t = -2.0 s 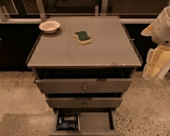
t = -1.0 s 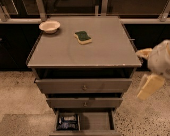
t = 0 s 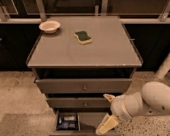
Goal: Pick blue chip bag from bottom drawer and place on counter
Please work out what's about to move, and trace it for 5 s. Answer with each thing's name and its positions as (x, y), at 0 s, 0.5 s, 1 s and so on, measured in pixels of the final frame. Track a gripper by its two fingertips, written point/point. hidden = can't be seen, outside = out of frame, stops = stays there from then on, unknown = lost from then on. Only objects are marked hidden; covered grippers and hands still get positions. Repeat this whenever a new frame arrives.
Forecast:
robot gripper: (98, 133)/(104, 95) (96, 134)/(104, 97) (87, 135)/(96, 102) (82, 130)/(93, 99) (81, 126)/(93, 98) (81, 121)/(95, 98) (82, 117)/(97, 97) (82, 117)/(97, 97) (84, 117)/(100, 97) (87, 119)/(105, 98) (87, 124)/(106, 103)

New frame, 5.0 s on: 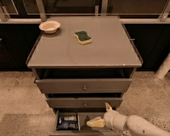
robot gripper: (87, 124)/(106, 103) (79, 127)/(96, 108) (75, 129)/(92, 110) (74, 130)/(91, 112) (71, 130)/(88, 113) (71, 129)/(88, 113) (69, 127)/(85, 112) (63, 124)/(78, 109) (62, 124)/(77, 109) (60, 123)/(75, 110) (58, 124)/(73, 110)

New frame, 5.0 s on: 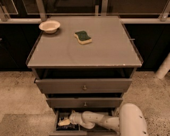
blue chip bag: (69, 123) (69, 123) (69, 123) (69, 123) (69, 123) (69, 122) (69, 122) (69, 123) (72, 124) (82, 127) (94, 129)
gray drawer: (85, 124) (85, 124) (85, 124) (85, 124) (85, 124) (85, 124) (85, 124) (85, 124) (85, 124) (85, 126) (85, 128)
robot gripper: (58, 124)/(73, 110) (58, 126)/(72, 112) (57, 128)/(71, 113) (58, 127)/(70, 114) (59, 124)/(66, 116) (60, 123)/(64, 117) (61, 121)/(64, 118) (62, 122)/(65, 119) (66, 124)/(69, 121) (77, 127)/(79, 125) (89, 129)/(93, 127)

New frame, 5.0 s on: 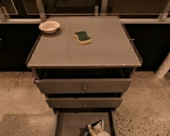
blue chip bag: (94, 129) (97, 130) (100, 126) (106, 118) (114, 106) (121, 97) (123, 94) (128, 90) (135, 79) (136, 61) (126, 47)
robot gripper: (89, 129)/(93, 127) (93, 130)/(97, 128) (96, 125)/(100, 124) (102, 117)/(106, 115) (111, 107)/(114, 104) (118, 99)/(121, 96) (120, 96)/(124, 93) (124, 92)/(129, 89) (131, 81)/(137, 78) (133, 64)/(138, 60) (123, 49)/(127, 45)

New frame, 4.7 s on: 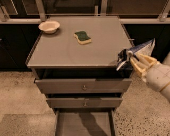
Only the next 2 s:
blue chip bag: (135, 55) (122, 43) (108, 38) (98, 36) (98, 37)
robot gripper: (131, 58)/(137, 54) (118, 44)/(123, 41) (105, 38)/(109, 34) (96, 37)/(100, 33) (96, 37)/(100, 33)

